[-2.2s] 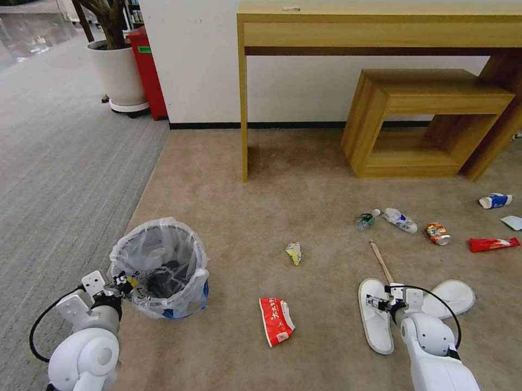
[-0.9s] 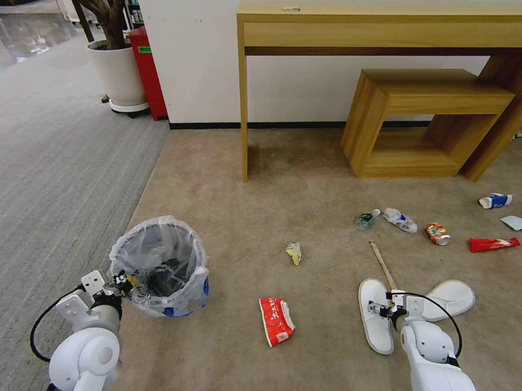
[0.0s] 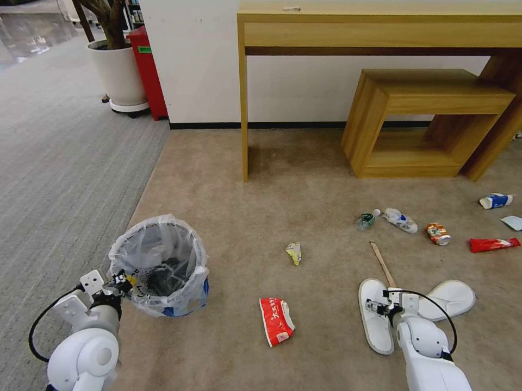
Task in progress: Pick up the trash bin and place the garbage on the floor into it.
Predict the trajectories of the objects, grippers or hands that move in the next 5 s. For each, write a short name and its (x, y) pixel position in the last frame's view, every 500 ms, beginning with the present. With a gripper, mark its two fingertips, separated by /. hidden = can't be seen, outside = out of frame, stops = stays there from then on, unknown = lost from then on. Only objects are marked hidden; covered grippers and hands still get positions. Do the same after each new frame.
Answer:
trash bin with plastic liner: (159, 266) (160, 266) (160, 265) (160, 264) (160, 264) (162, 263) (162, 265) (166, 268) (170, 270) (175, 272) (190, 281)
white slipper: (376, 316) (376, 316) (376, 316) (377, 316) (378, 316) (382, 317) (379, 313) (368, 290) (353, 257) (332, 241) (313, 241)
robot's left gripper: (123, 273)/(124, 272) (124, 272)/(124, 272) (123, 272)/(124, 272) (124, 272)/(124, 272) (125, 271)/(126, 271) (126, 271)/(127, 271) (126, 272)/(127, 271) (131, 275)/(132, 274) (135, 275)/(136, 275) (140, 275)/(141, 275) (152, 277)/(153, 277)
robot's right gripper: (399, 304)/(369, 300) (400, 306)/(369, 302) (397, 307)/(367, 303) (399, 306)/(369, 302) (390, 304)/(375, 302) (383, 303)/(383, 303) (379, 302)/(379, 302) (368, 278)/(368, 278) (354, 246)/(354, 246) (331, 234)/(331, 234) (311, 237)/(311, 237)

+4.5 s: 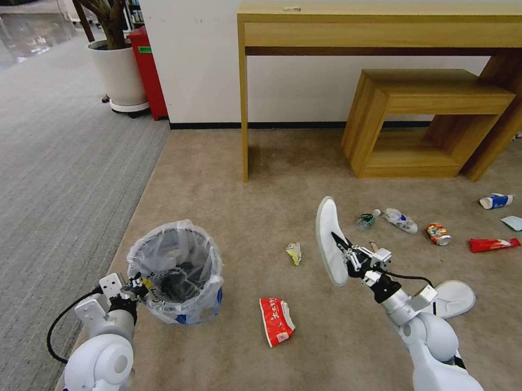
trash bin with plastic liner: (175, 272) (190, 281) (201, 288) (208, 289) (214, 289) (220, 288) (217, 282) (217, 275) (223, 277) (227, 275) (227, 274)
white slipper: (332, 241) (313, 241) (304, 240) (285, 236) (262, 231) (240, 226) (228, 232) (214, 235) (197, 238) (194, 247) (197, 260)
robot's left gripper: (140, 275)/(141, 275) (152, 277)/(153, 277) (166, 280)/(167, 280) (173, 280)/(174, 280) (180, 279)/(181, 279) (185, 278)/(186, 278) (181, 273)/(182, 272) (182, 270)/(183, 270) (189, 272)/(189, 271) (192, 272)/(192, 271) (191, 267)/(191, 267)
robot's right gripper: (331, 234)/(331, 234) (311, 237)/(311, 237) (305, 236)/(305, 236) (282, 225)/(282, 225) (251, 215)/(251, 215) (242, 224)/(241, 224) (226, 231)/(226, 231) (214, 232)/(214, 232) (199, 236)/(199, 236) (193, 244)/(193, 244) (198, 249)/(193, 259)

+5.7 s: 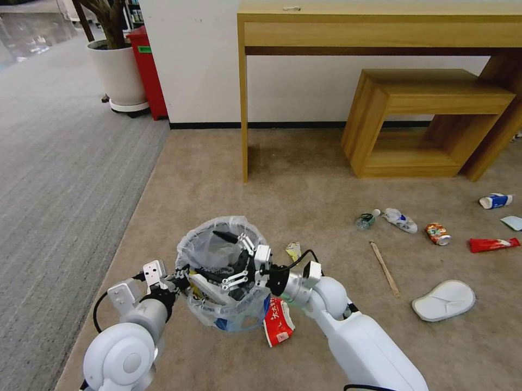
trash bin with plastic liner: (223, 274) (205, 269) (195, 268) (186, 266) stops
white slipper: (211, 289) (193, 284) (184, 283) (175, 282) stops
robot's left gripper: (188, 268)/(189, 268) (172, 266)/(172, 265) (149, 260)/(150, 260) stops
robot's right gripper: (214, 234)/(198, 271) (249, 196)/(226, 224) (312, 192)/(287, 212) (328, 229)/(308, 249) (305, 272)/(290, 296) (297, 304)/(283, 329) (300, 312)/(283, 334) (300, 314)/(283, 334) (302, 320)/(284, 337) (304, 319)/(285, 334) (301, 318)/(281, 331)

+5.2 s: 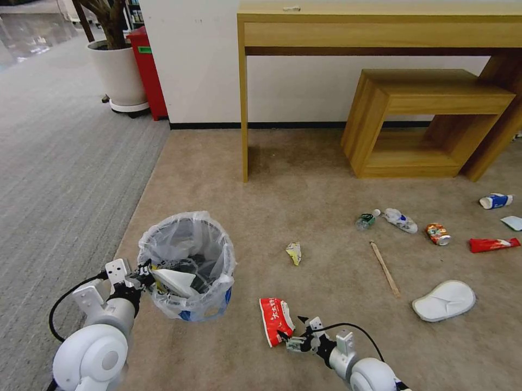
trash bin with plastic liner: (187, 266) (186, 264) (186, 264) (187, 263) (187, 263) (187, 265) (190, 268) (195, 271) (200, 275) (209, 285) (214, 288)
white slipper: (176, 282) (176, 280) (176, 280) (177, 279) (178, 279) (177, 281) (179, 284) (184, 286) (188, 288) (195, 297) (200, 300)
flattened red paper cup: (277, 321) (277, 321) (277, 321) (276, 321) (275, 320) (282, 315) (287, 293) (287, 261) (287, 229) (271, 227) (246, 244)
robot's left gripper: (150, 262)/(151, 262) (149, 261)/(150, 261) (149, 261)/(149, 260) (149, 260)/(150, 260) (150, 260)/(150, 259) (150, 261)/(150, 261) (152, 263)/(152, 263) (156, 264)/(157, 264) (164, 266)/(164, 266) (173, 273)/(174, 273) (179, 275)/(179, 275)
robot's right gripper: (298, 318)/(278, 332) (292, 315)/(272, 327) (289, 316)/(272, 325) (289, 318)/(277, 325) (284, 320)/(282, 321) (288, 319)/(288, 319) (306, 292)/(305, 292) (309, 252)/(309, 252) (298, 231)/(298, 231) (283, 226)/(283, 226) (261, 240)/(261, 240)

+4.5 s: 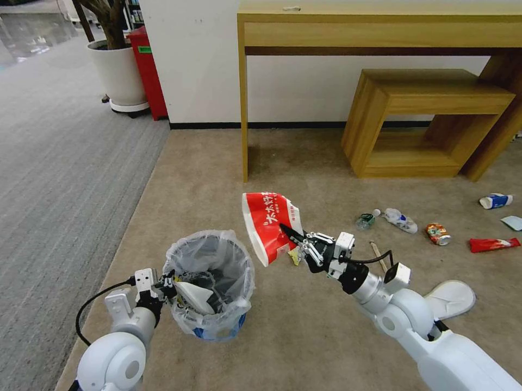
flattened red paper cup: (271, 227) (246, 244) (218, 261) (199, 273) (195, 278) (199, 281) (203, 279) (207, 277) (211, 282) (224, 282) (229, 285)
robot's right gripper: (283, 226)/(283, 226) (261, 240)/(261, 240) (228, 255)/(228, 255) (213, 266)/(213, 267) (209, 273)/(209, 273) (213, 275)/(213, 275) (217, 272)/(217, 272) (221, 271)/(221, 271) (225, 271)/(223, 278) (230, 265)/(220, 291) (241, 251)/(227, 283)

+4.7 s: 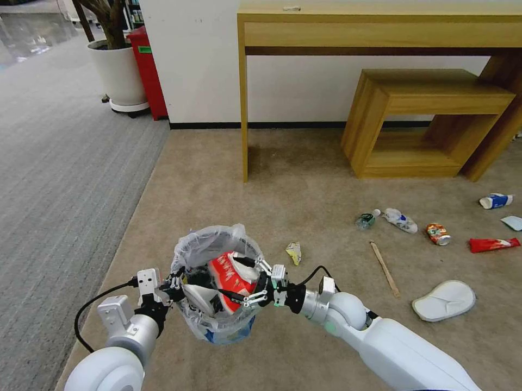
trash bin with plastic liner: (218, 284) (218, 288) (218, 292) (214, 292) (209, 288) (205, 282) (202, 277) (199, 274) (196, 270) stops
white slipper: (201, 299) (202, 304) (203, 309) (198, 309) (195, 304) (192, 299) (189, 294) (186, 291) stops
flattened red paper cup: (232, 280) (227, 288) (222, 297) (215, 297) (212, 293) (208, 287) (205, 283) (203, 279) stops
robot's left gripper: (183, 269)/(184, 269) (185, 276)/(185, 275) (183, 279)/(184, 279) (177, 280)/(178, 280) (172, 276)/(173, 276) (170, 271)/(171, 271) (166, 268)/(167, 268) (161, 264)/(162, 264) stops
robot's right gripper: (235, 260)/(222, 291) (243, 248)/(228, 280) (239, 241)/(223, 273) (255, 207)/(233, 231) (294, 186)/(268, 197) (344, 195)/(313, 198) (387, 207)/(353, 207) (412, 213)/(376, 213) (419, 218)/(380, 219) (413, 221)/(375, 222) (410, 220)/(373, 223)

